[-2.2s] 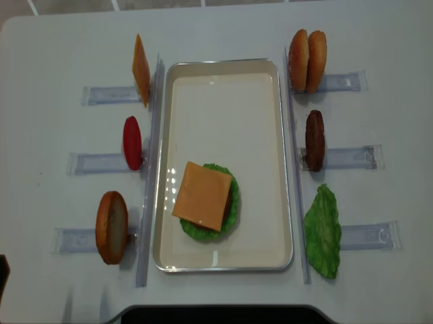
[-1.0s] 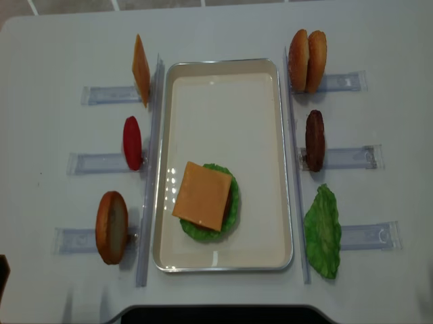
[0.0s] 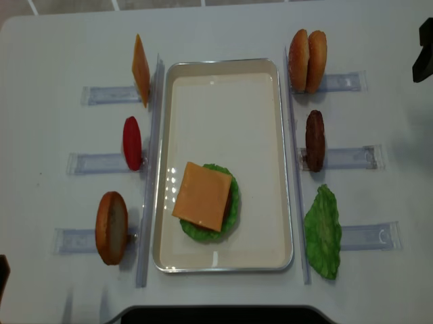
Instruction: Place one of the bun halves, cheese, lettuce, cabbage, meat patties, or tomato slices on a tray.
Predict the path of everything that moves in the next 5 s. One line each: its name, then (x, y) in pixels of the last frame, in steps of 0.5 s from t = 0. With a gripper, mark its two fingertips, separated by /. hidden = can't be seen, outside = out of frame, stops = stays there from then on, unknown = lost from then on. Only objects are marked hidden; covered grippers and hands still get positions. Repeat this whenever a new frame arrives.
black robot gripper: (415, 81)/(432, 92) (383, 28)/(423, 38) (342, 23)/(383, 30) (283, 14)/(324, 26) (271, 42)/(309, 50) (273, 45)/(311, 50) (278, 47)/(316, 49) (276, 51)/(314, 53) (276, 56)/(312, 57) (277, 57)/(311, 57) (279, 64)/(311, 63)

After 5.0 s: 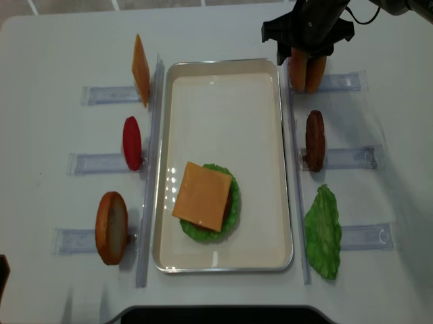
sesame top bun half: (298, 60) (295, 58) (298, 50) (296, 64) (280, 107) (244, 182) (217, 182) (205, 190) (197, 200) (192, 202) (194, 190)
black robot gripper: (279, 65)/(311, 63) (288, 61)/(304, 59) (291, 52)/(308, 51) (289, 65)/(307, 65) (275, 108)/(294, 111) (241, 182)/(256, 185) (215, 182)/(228, 185) (203, 190)/(216, 192) (195, 199)/(208, 201) (190, 201)/(204, 203) (192, 189)/(205, 191)

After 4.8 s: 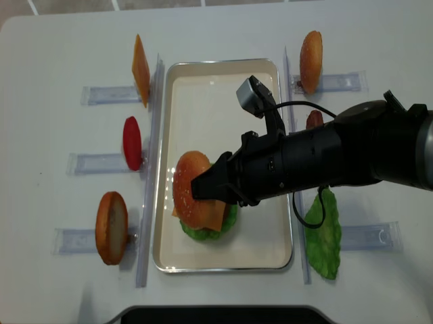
sesame top bun half: (194, 190) (194, 190) (193, 190) (192, 193) (192, 197) (192, 197) (193, 196) (195, 195) (199, 193) (203, 192) (205, 192)
black robot gripper: (192, 188)/(206, 191) (191, 189)/(205, 192) (190, 190)/(204, 193) (190, 193)/(203, 196) (189, 197)/(202, 199) (189, 197)/(203, 199) (190, 196)/(203, 198) (205, 177)/(217, 179) (234, 142)/(244, 145) (264, 106)/(270, 111) (332, 89)/(336, 96)

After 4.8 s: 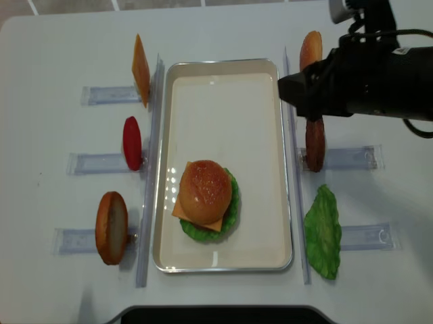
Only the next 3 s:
black robot gripper: (279, 88)/(284, 94) (389, 91)/(392, 98) outside outside outside outside outside

